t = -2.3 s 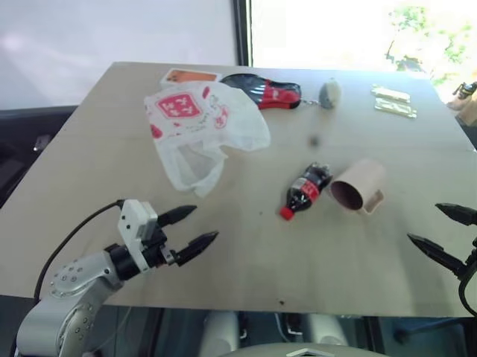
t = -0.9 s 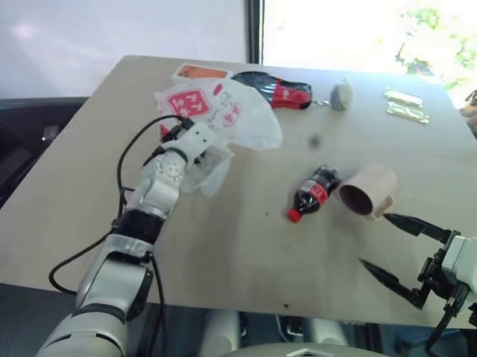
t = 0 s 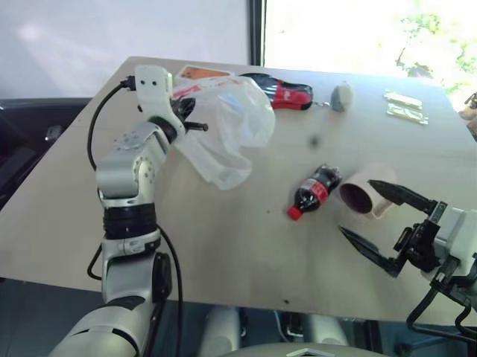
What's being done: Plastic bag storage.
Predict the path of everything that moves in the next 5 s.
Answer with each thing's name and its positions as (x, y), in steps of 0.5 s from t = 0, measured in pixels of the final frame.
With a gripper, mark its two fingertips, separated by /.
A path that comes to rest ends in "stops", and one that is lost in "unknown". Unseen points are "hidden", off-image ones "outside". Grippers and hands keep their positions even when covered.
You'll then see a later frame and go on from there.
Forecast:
white plastic bag with red print: (220, 126) (225, 128) (228, 132) (228, 137) (223, 143) (218, 149) (213, 142) (213, 142) (216, 142) (221, 142) (226, 143)
pink mug: (368, 191) (368, 190) (375, 184) (333, 162) (277, 148) (221, 134) (221, 135) (221, 135) (223, 134) stops
small cola bottle with red cap: (315, 192) (315, 192) (315, 192) (301, 188) (283, 183) (265, 177) (265, 177) (265, 176) (265, 173) (268, 161) (256, 139)
left gripper: (193, 99)/(195, 103) (197, 90)/(200, 94) (202, 97)/(204, 101) (207, 106)/(210, 110) (204, 112)/(206, 116) (200, 118)/(203, 121) (177, 117)/(179, 120) (171, 119)/(173, 123) (177, 120)/(179, 124) (195, 117)/(197, 121) (210, 112)/(211, 115)
right gripper: (338, 226)/(367, 181) (333, 202)/(357, 167) (358, 185)/(376, 163) (327, 165)/(341, 149) (276, 146)/(290, 125) (224, 126)/(240, 100) (250, 176)/(261, 147) (251, 187)/(265, 166) (249, 182)/(264, 166) (250, 168)/(259, 151) (241, 134)/(249, 118)

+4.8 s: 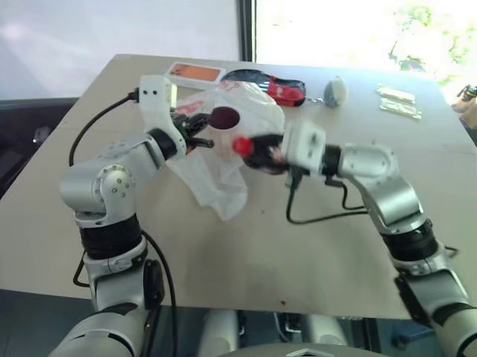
white plastic bag with red print: (225, 141) (227, 144) (227, 140) (218, 140) (214, 142) (216, 143) (240, 145) (247, 147) (253, 148) (255, 151) (252, 155)
pink mug: (226, 132) (227, 132) (227, 132) (222, 131) (218, 132) (221, 136) (241, 148) (249, 150) (248, 150) stops
small cola bottle with red cap: (270, 153) (235, 117) (227, 144) hidden hidden hidden hidden hidden hidden hidden hidden
left gripper: (208, 115)/(209, 118) (212, 107)/(214, 111) (206, 97)/(208, 101) (207, 100)/(209, 104) (203, 101)/(205, 105) (205, 103)/(207, 107) (234, 113)/(236, 116) (246, 118)/(248, 121) (243, 119)/(244, 122) (240, 121)/(242, 124) (242, 123)/(244, 126)
right gripper: (251, 159)/(255, 140) (225, 97)/(239, 85) (212, 142)/(219, 126) (212, 134)/(226, 111) (218, 138)/(234, 108) (222, 145)/(239, 111) (233, 170)/(248, 129) (224, 166)/(235, 127) (275, 141)/(297, 108) (317, 144)/(350, 121) (313, 177)/(342, 161)

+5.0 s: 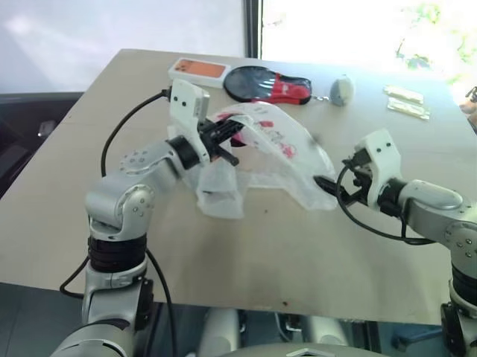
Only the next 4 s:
white plastic bag with red print: (252, 155) (250, 154) (247, 158) (246, 155) (249, 151) (267, 139) (285, 126) (290, 149) (291, 166)
pink mug: (244, 150) (241, 149) (238, 151) (239, 151) (245, 150) (272, 144) (298, 138) (308, 149) (306, 158)
small cola bottle with red cap: hidden hidden hidden hidden hidden hidden (268, 142) (269, 156) (273, 161)
left gripper: (242, 123)/(244, 126) (221, 103)/(231, 106) (204, 182)/(212, 194) (227, 199)/(233, 207) (251, 180)/(254, 184) (238, 135)/(241, 138) (226, 89)/(228, 93) (213, 128)/(222, 137) (182, 199)/(206, 219)
right gripper: (313, 177)/(342, 161) (315, 182)/(342, 165) (295, 207)/(324, 192) (301, 198)/(318, 191) (309, 180)/(315, 181) (333, 140)/(337, 140) (356, 99)/(360, 98) (351, 155)/(362, 144) (375, 248)/(400, 216)

